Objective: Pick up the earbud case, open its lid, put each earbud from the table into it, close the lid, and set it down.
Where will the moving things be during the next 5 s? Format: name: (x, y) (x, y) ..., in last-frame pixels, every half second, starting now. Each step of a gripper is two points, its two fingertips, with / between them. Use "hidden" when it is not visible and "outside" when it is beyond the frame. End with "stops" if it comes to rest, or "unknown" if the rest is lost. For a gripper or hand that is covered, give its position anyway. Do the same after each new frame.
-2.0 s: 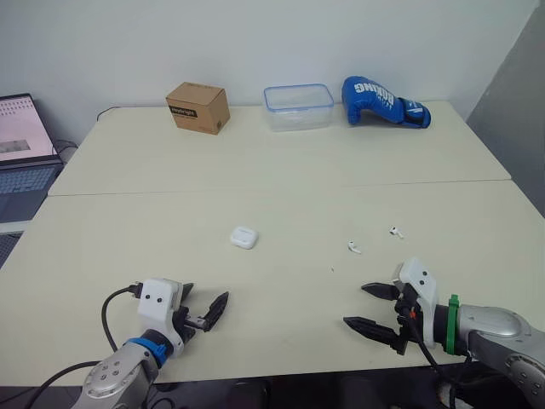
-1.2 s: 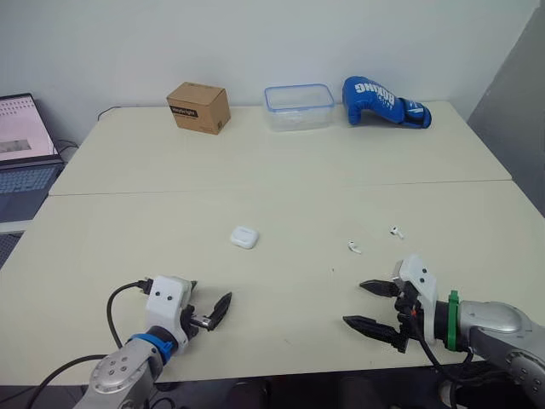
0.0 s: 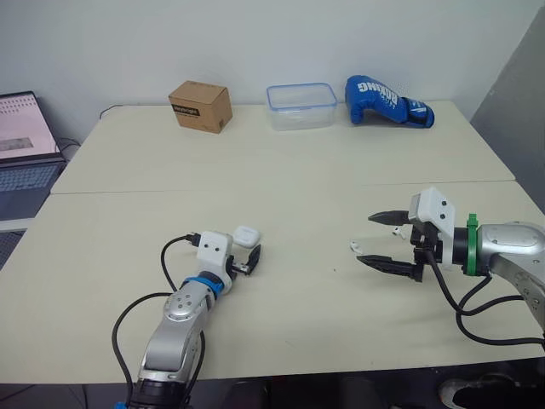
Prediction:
white earbud case: (246, 237) (248, 237) (253, 236) (252, 212) (285, 201) (297, 201) (303, 203) (307, 211) (310, 222) (313, 232) (307, 235)
left gripper: (230, 239)/(261, 245) (234, 238)/(265, 243) (239, 235)/(265, 241) (243, 203)/(262, 223) (282, 184)/(290, 218) (294, 183)/(300, 219) (301, 185)/(305, 222) (295, 188)/(299, 226) (281, 193)/(286, 231) (267, 197)/(273, 236) (268, 211)/(272, 240)
right gripper: (368, 218)/(356, 257) (370, 217)/(357, 256) (370, 221)/(357, 258) (359, 211)/(347, 245) (328, 207)/(320, 223) (313, 207)/(306, 217) (301, 207)/(295, 214) (300, 211)/(294, 220) (307, 219)/(301, 232) (314, 226)/(308, 244) (307, 227)/(303, 245)

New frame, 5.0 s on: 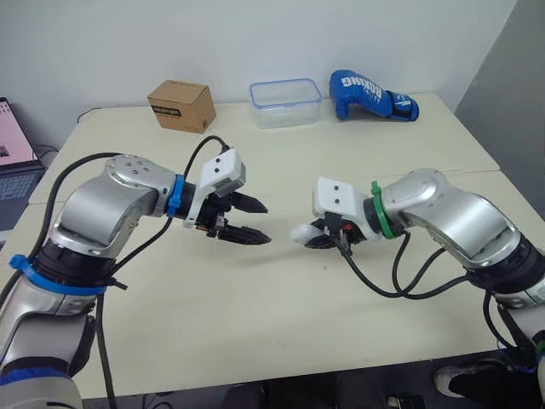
white earbud case: (307, 235) (291, 230) (290, 228) (290, 227) (289, 227) (283, 227) (280, 222) (283, 223) (284, 227) (284, 229) (267, 220)
left gripper: (268, 211)/(272, 240) (284, 217)/(285, 244) (282, 219)/(285, 238) (282, 218)/(287, 234) (283, 221)/(287, 235) (275, 223)/(280, 236) (273, 220)/(279, 232) (277, 222)/(282, 234) (278, 226)/(284, 238) (279, 232)/(284, 245) (261, 223)/(266, 235)
right gripper: (307, 227)/(303, 245) (293, 221)/(289, 239) (292, 219)/(288, 238) (290, 216)/(287, 238) (294, 210)/(290, 241) (311, 213)/(308, 245) (311, 214)/(309, 248) (298, 205)/(290, 236) (295, 204)/(286, 233) (295, 193)/(284, 221) (332, 183)/(323, 212)

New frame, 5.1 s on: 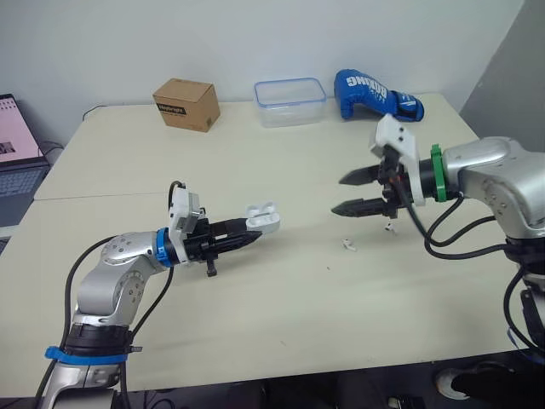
white earbud: (348, 245) hidden (348, 245) (348, 245) (348, 245) (368, 257) (383, 268) (385, 270) (385, 271) (386, 272) hidden
left gripper: (257, 222)/(262, 233) (261, 215)/(266, 226) (262, 217)/(267, 228) (262, 219)/(267, 230) (262, 221)/(267, 232) (264, 223)/(269, 234) (265, 224)/(270, 236) stops
right gripper: (339, 181)/(331, 210) (336, 216)/(330, 246) (340, 228)/(333, 255) (342, 232)/(337, 254) (346, 239)/(343, 251) (365, 253)/(364, 264) (379, 264)/(380, 275) (381, 265)/(385, 277) (383, 265)/(388, 279) (384, 264)/(392, 280) (383, 263)/(393, 280)

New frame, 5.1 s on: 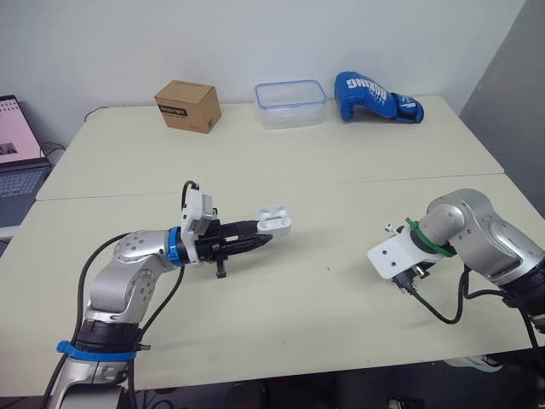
white earbud case: (273, 222) (273, 222) (273, 222) (273, 223) (274, 224) (275, 224) (275, 218) (278, 210) (284, 201) (291, 191) (298, 181)
white earbud: hidden hidden hidden hidden hidden hidden (348, 243) (331, 224) (301, 194) (291, 177) (293, 170)
left gripper: (268, 224)/(273, 236) (268, 224)/(273, 236) (268, 224)/(273, 236) (268, 226)/(273, 238) (269, 227)/(274, 239) (270, 228)/(275, 239) (270, 222)/(276, 233) (274, 213)/(279, 224) (280, 205)/(285, 215) (286, 195)/(291, 206) (293, 186)/(298, 196)
right gripper: (382, 263)/(393, 280) (381, 264)/(393, 281) (381, 266)/(391, 280) (382, 267)/(391, 279) (382, 267)/(390, 279) (382, 269)/(388, 278) (361, 250)/(362, 260) (329, 220)/(327, 229) (301, 190)/(295, 197) (291, 174)/(284, 180) (294, 168)/(287, 173)

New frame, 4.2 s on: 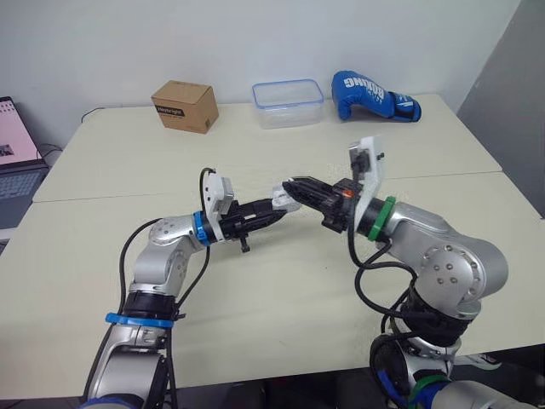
white earbud case: (286, 198) (293, 187) (301, 176) (306, 167) (304, 164) (296, 171) (282, 195) (284, 210) stops
white earbud: (290, 181) (292, 174) (294, 167) (296, 162) (294, 162) (287, 171) (275, 197) (277, 212) stops
left gripper: (282, 201)/(287, 211) (289, 192)/(294, 202) (295, 182)/(300, 192) (300, 174)/(305, 184) (298, 171)/(303, 181) (290, 177)/(295, 187) (277, 199)/(282, 210) (278, 213)/(284, 226) stops
right gripper: (290, 178)/(282, 184) (293, 172)/(285, 177) (296, 166)/(288, 170) (298, 161)/(290, 164) (295, 159)/(288, 163) (310, 166)/(303, 180) (360, 199)/(358, 225) (370, 205)/(366, 233) (378, 212)/(376, 234) (381, 216)/(380, 236) (385, 222)/(384, 232)

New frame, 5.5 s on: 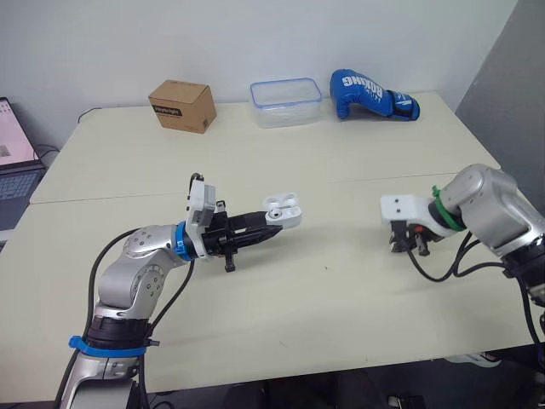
white earbud: hidden (386, 263) (387, 264) hidden hidden hidden hidden hidden hidden hidden (327, 181)
right gripper: (391, 241)/(392, 251) (383, 259)/(386, 268) (381, 251)/(387, 272) (381, 251)/(387, 273) (383, 254)/(389, 274) (383, 256)/(388, 273) (383, 258)/(387, 271) (383, 260)/(386, 269) (369, 239)/(369, 247) (345, 205)/(341, 212) (326, 177)/(318, 184)

